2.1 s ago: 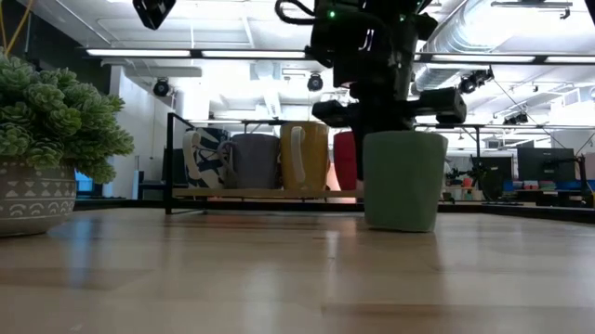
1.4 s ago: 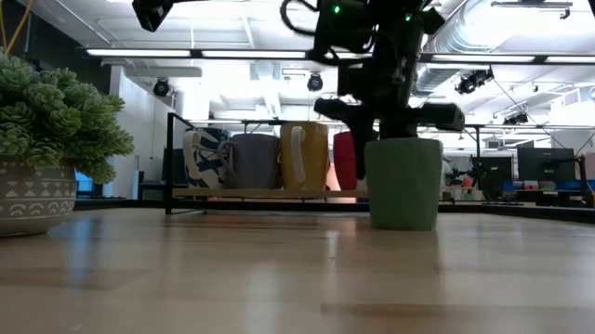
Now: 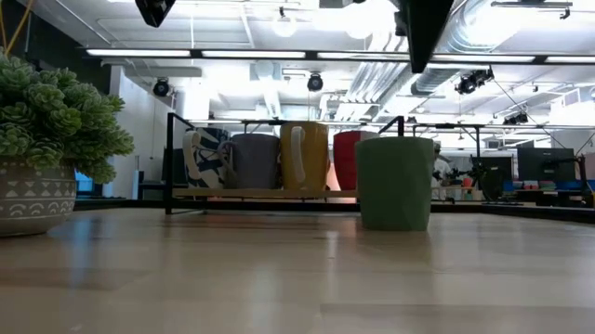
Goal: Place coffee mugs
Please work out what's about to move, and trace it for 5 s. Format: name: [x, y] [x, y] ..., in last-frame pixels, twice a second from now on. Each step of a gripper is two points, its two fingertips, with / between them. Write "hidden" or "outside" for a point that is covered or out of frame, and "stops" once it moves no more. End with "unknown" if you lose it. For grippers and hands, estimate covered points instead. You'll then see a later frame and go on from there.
green mug: [395, 184] [395, 184] [395, 184] [395, 184] [395, 184] [395, 184] [398, 184] [401, 170] [391, 127] [374, 68] [363, 86]
right gripper: [416, 73]/[398, 35] [399, 88]/[390, 51] [425, 86]/[431, 60] [418, 71]/[458, 77] [396, 120]/[401, 102] [390, 141]/[390, 126] [387, 172]/[387, 161] [384, 183]/[387, 173] [373, 139]/[380, 133] [358, 77]/[368, 75] [349, 94]/[358, 93]

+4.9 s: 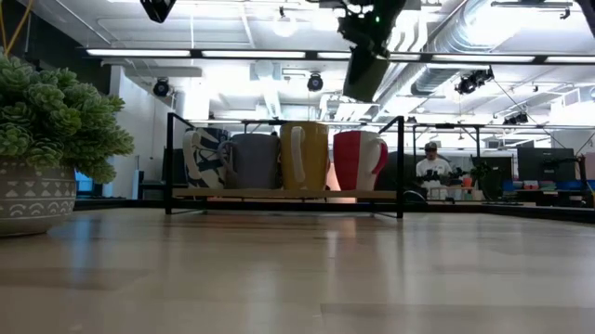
green mug: [365, 78] [351, 118] [352, 133] hidden hidden hidden hidden hidden hidden hidden hidden
right gripper: [351, 85]/[360, 85] [341, 127]/[351, 125] [346, 139]/[353, 138] [348, 157]/[353, 154] [349, 168]/[354, 165] [350, 171]/[354, 167] [346, 150]/[352, 144] [361, 83]/[353, 71] [407, 7]/[384, 12] [403, 15]/[399, 32] [404, 38]/[402, 53]

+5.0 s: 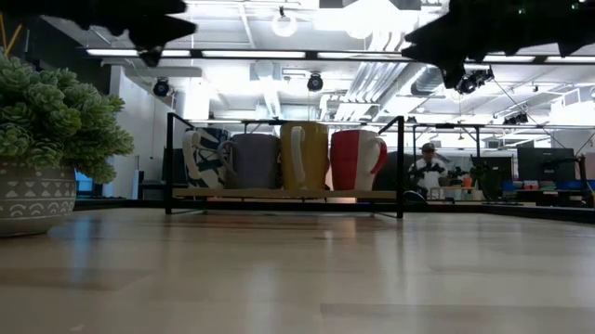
left gripper: [186, 6]/[197, 28] [141, 35]/[153, 51] [145, 80]/[146, 83] [145, 86]/[145, 89] [150, 90]/[150, 93] stops
right gripper: [404, 38]/[402, 53] [418, 51]/[414, 63] [423, 75]/[423, 77] [425, 86]/[425, 88] [431, 98]/[431, 100] [435, 112]/[435, 118] [444, 110]/[444, 117] [458, 97]/[458, 102] [471, 84]/[471, 87] [470, 93]/[470, 96] [470, 96]/[470, 98]

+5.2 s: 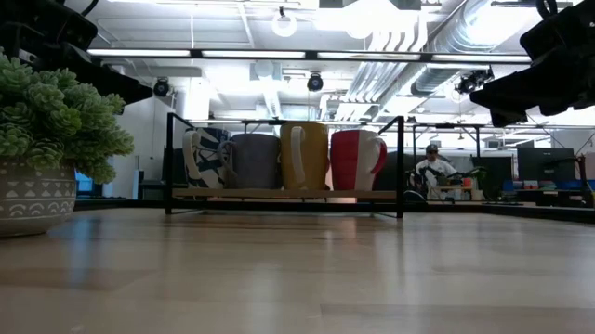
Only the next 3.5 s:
left gripper: [152, 91]/[152, 94] [152, 80]/[152, 82] stops

